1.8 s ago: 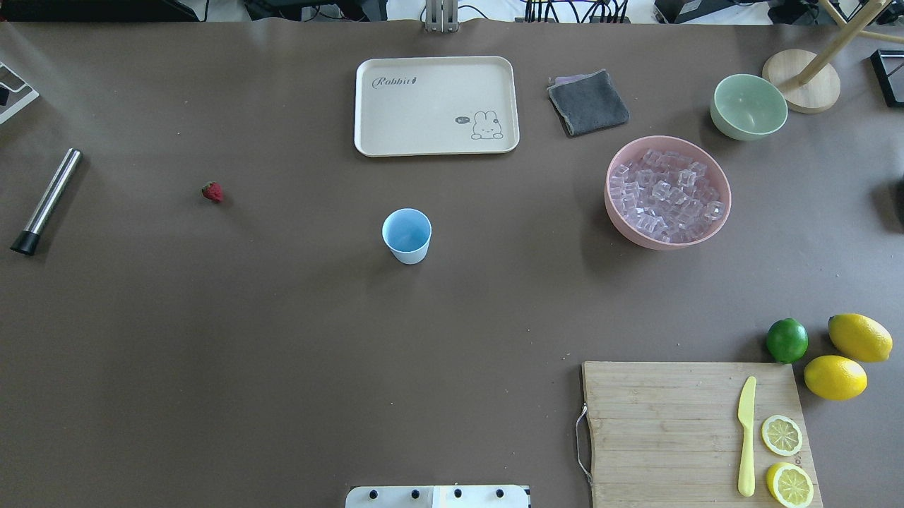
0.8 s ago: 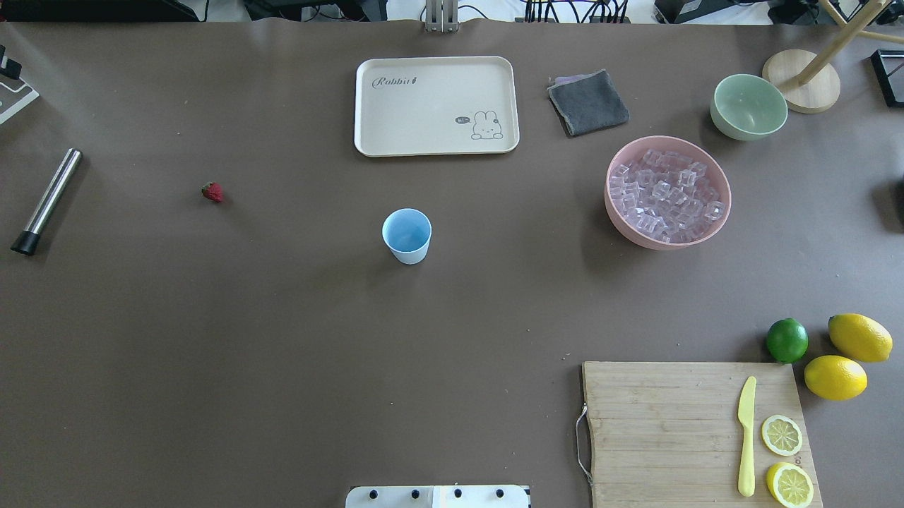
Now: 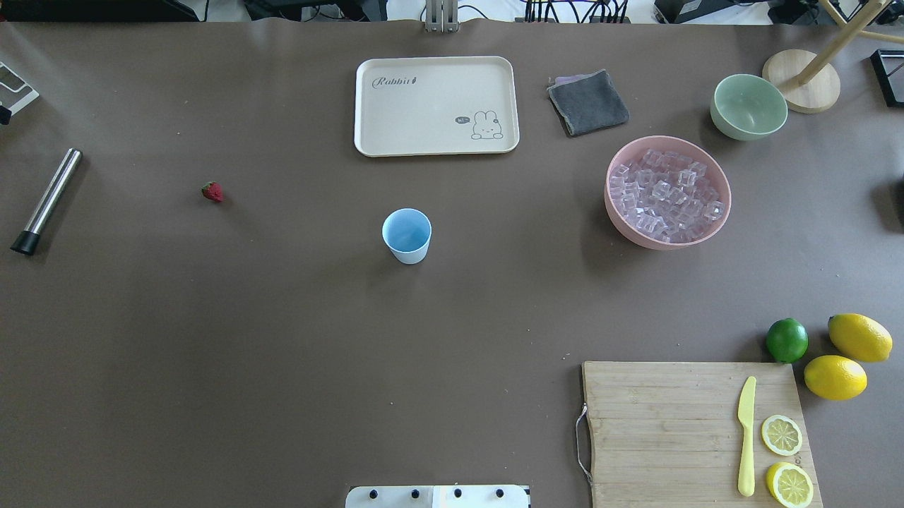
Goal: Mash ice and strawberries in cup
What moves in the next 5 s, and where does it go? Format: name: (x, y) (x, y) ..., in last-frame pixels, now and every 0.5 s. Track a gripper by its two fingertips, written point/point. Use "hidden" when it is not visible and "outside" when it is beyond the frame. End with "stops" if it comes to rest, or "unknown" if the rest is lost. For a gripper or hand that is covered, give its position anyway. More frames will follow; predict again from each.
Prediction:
robot's left gripper: outside/(4, 122) outside outside/(4, 124) outside/(12, 113) outside/(25, 101) outside/(32, 97) outside/(35, 91) stops
robot's right gripper: outside (855, 83)/outside (683, 118)/(738, 113) (630, 169)/(681, 163) (626, 195)/(664, 191) (625, 201)/(661, 198) (624, 208)/(660, 205) (627, 211)/(660, 208) (627, 213)/(655, 211) (624, 219)/(652, 217) (625, 219)/(647, 217)

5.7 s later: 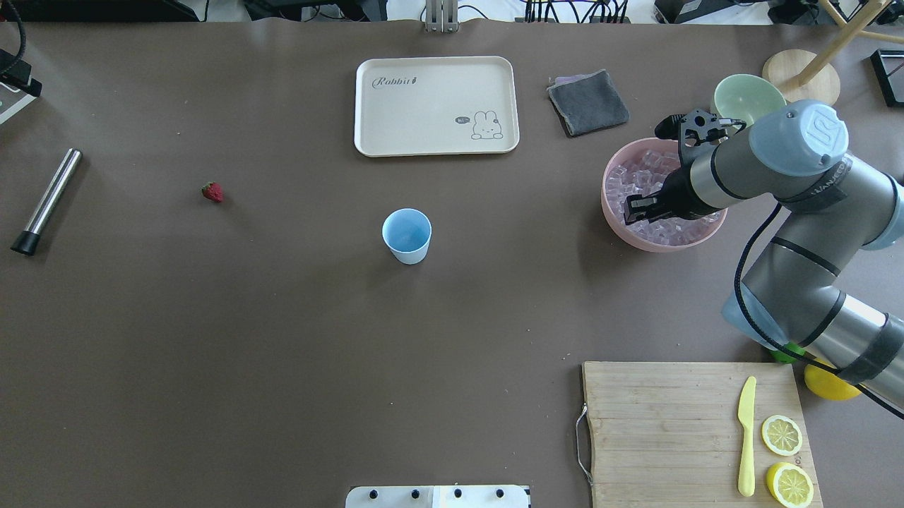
clear ice cube: (637, 223) (639, 214) (637, 184) (562, 154) (416, 156) (395, 183) (404, 201) (405, 210) (405, 216) (406, 238) (407, 246)
robot's left gripper: outside/(36, 90) outside/(38, 88) outside/(40, 87) outside/(54, 88) (14, 87)/(68, 92) (24, 89)/(77, 94) stops
robot's right gripper: (626, 219)/(643, 218) (627, 214)/(644, 212) (640, 180)/(657, 179) (551, 144)/(572, 144) (402, 152)/(424, 153) (375, 178)/(396, 178) (397, 198)/(417, 197) (396, 210)/(417, 208) (397, 208)/(417, 207) (390, 207)/(419, 205) (375, 182)/(431, 179)

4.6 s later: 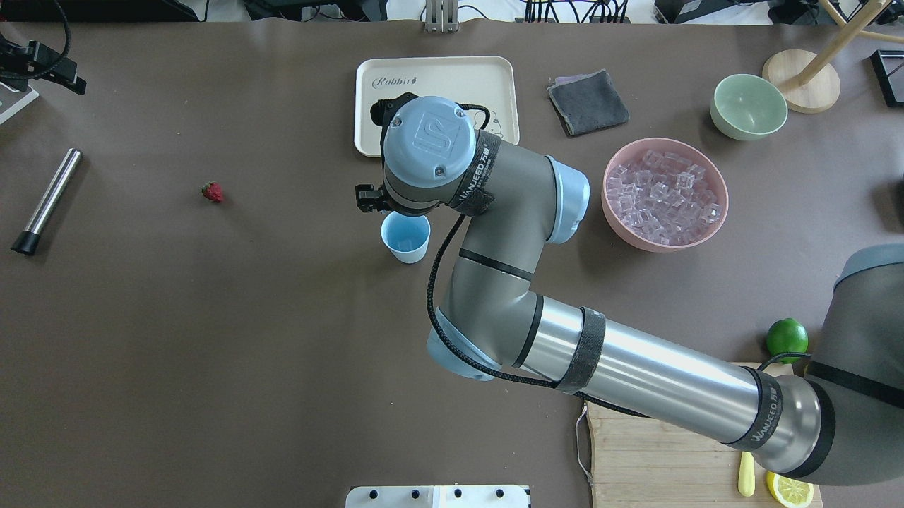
robot's left gripper: (27, 84)/(81, 88) (28, 88)/(82, 91) (35, 93)/(88, 96) (55, 98)/(108, 99) (57, 98)/(111, 100) (57, 99)/(110, 101) (58, 101)/(111, 103) (58, 103)/(111, 105) stops
robot's right gripper: (385, 206)/(424, 203) (377, 167)/(436, 165) (521, 118)/(576, 112) (690, 140)/(736, 119) (676, 172)/(718, 152) (667, 191)/(700, 176) (666, 195)/(698, 181) (665, 198)/(698, 184) (663, 198)/(696, 184) (664, 206)/(695, 192) (668, 211)/(697, 197)

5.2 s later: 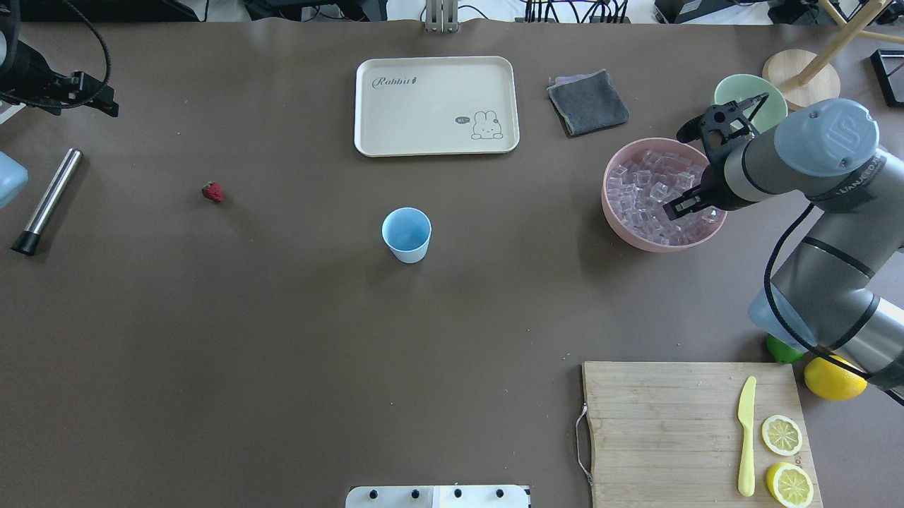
clear ice cube: (678, 222) (678, 222) (678, 223) (678, 223) (679, 221) (680, 209) (652, 167) (524, 167) hidden hidden hidden
robot's right gripper: (670, 212)/(697, 199) (671, 215)/(697, 202) (670, 216)/(695, 204) (672, 215)/(691, 206) (675, 212)/(689, 206) (681, 198)/(695, 192) (641, 164)/(656, 158) (476, 170)/(493, 168) (382, 203)/(400, 202) (385, 212)/(403, 211) (390, 215)/(407, 213)

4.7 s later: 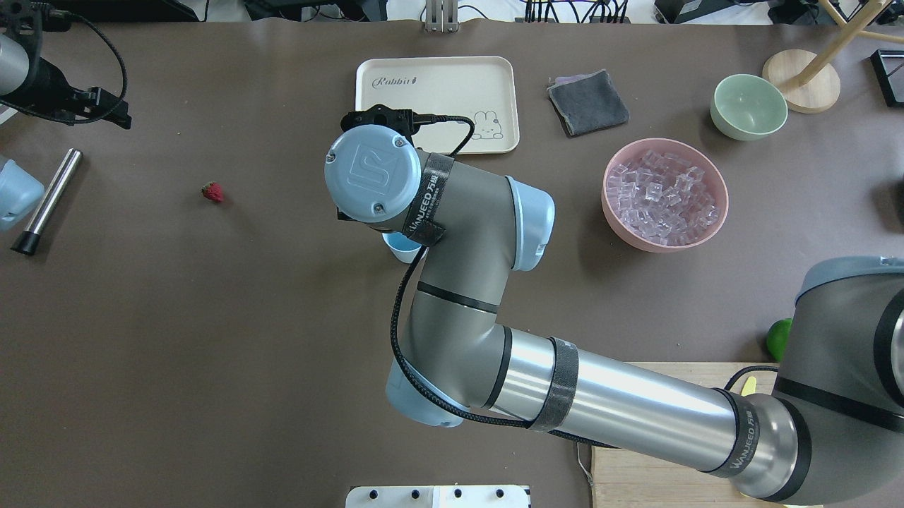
robot's left gripper: (75, 119)/(127, 123) (75, 119)/(127, 123) (74, 120)/(126, 124) (73, 120)/(126, 124) (72, 120)/(124, 124) (74, 118)/(127, 120) (75, 117)/(127, 119) (76, 112)/(129, 115) (83, 112)/(135, 115) (94, 117)/(145, 120) (95, 120)/(146, 124)
robot's right gripper: (385, 213)/(403, 212) (392, 216)/(409, 215) (387, 218)/(414, 215) (395, 202)/(451, 191) (529, 199)/(577, 168) (636, 186)/(667, 144) (678, 206)/(701, 163) (689, 218)/(713, 177) (684, 216)/(706, 184) stops

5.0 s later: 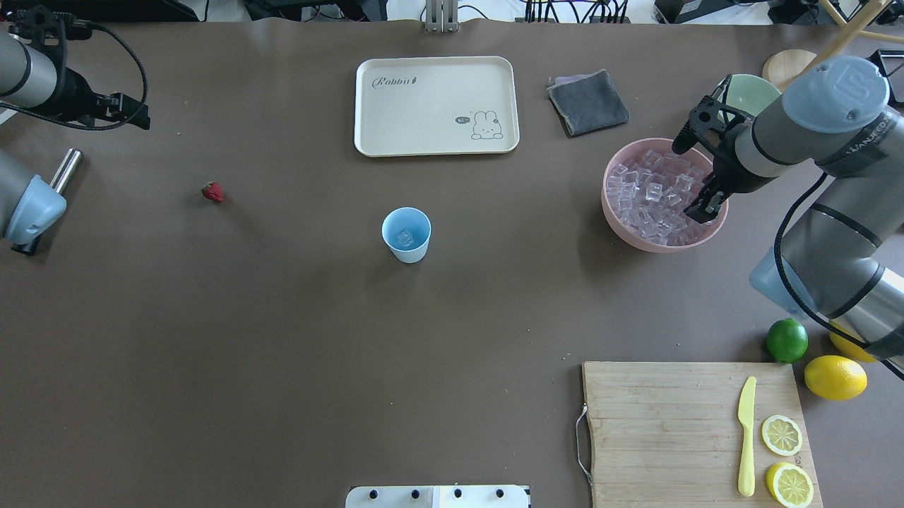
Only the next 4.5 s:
clear ice cube: hidden hidden hidden hidden hidden hidden hidden (703, 227) (678, 204) (549, 179)
robot's left gripper: (95, 120)/(146, 124) (97, 118)/(149, 122) (98, 118)/(149, 122) (102, 119)/(153, 122) (109, 120)/(159, 124) (110, 119)/(161, 123) (111, 120)/(162, 124) (113, 121)/(164, 125) (119, 120)/(169, 124) (126, 122)/(176, 126)
robot's right gripper: (688, 213)/(706, 185) (689, 219)/(707, 189) (684, 225)/(704, 192) (683, 227)/(704, 192) (689, 233)/(709, 195) (696, 233)/(714, 199) (696, 227)/(709, 203) (697, 219)/(704, 207) (677, 198)/(686, 187) (541, 173)/(556, 165)

